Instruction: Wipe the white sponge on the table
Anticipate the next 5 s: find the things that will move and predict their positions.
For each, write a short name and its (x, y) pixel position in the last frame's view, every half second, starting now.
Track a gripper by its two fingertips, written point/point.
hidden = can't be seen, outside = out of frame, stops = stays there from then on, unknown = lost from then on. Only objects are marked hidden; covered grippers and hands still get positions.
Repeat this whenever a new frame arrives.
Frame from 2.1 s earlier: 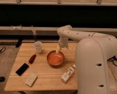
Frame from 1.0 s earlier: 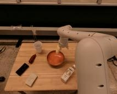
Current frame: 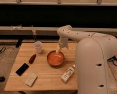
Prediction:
robot's right gripper: (57, 54)/(66, 49) (57, 54)/(66, 49) (57, 54)/(66, 49) (52, 60)/(61, 52) (44, 71)/(52, 60) (35, 78)/(43, 65) (30, 82)/(38, 68) (24, 85)/(32, 71) (21, 85)/(30, 72) (23, 78)/(33, 68) (26, 77)/(36, 67)

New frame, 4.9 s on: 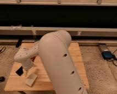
white sponge: (31, 80) (31, 80) (31, 81) (31, 79) (32, 76) (34, 72) (39, 68) (45, 69) (48, 73) (45, 78) (40, 81)
robot's right gripper: (25, 77)/(36, 67) (28, 79)/(38, 69) (27, 82)/(38, 73) (30, 79)/(35, 75) (33, 74)/(33, 73) (35, 68)/(36, 68) (41, 65)/(41, 64) (47, 65)/(48, 65) (50, 69)/(50, 68) (47, 73)/(47, 72) (41, 76)/(41, 75)

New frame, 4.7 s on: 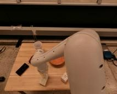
white sponge: (44, 80) (38, 81) (33, 81) (30, 77) (28, 73) (32, 68) (37, 66) (43, 68) (46, 72) (44, 78) (39, 82)
robot's right gripper: (45, 74)/(46, 73) (38, 77)/(39, 76) (31, 78)/(32, 77) (25, 75)/(26, 74) (26, 70)/(27, 69) (31, 64)/(32, 63) (37, 62)/(37, 62) (44, 64)/(44, 63) (46, 68)/(47, 67) (44, 75)/(44, 74) (39, 79)/(39, 78)

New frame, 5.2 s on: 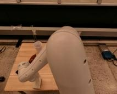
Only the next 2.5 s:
white sponge: (37, 83) (35, 78) (35, 72) (36, 68) (37, 67) (37, 67)
robot's right gripper: (36, 79)/(37, 78) (33, 75)/(34, 74) (33, 70)/(36, 65) (33, 69)/(38, 60) stops

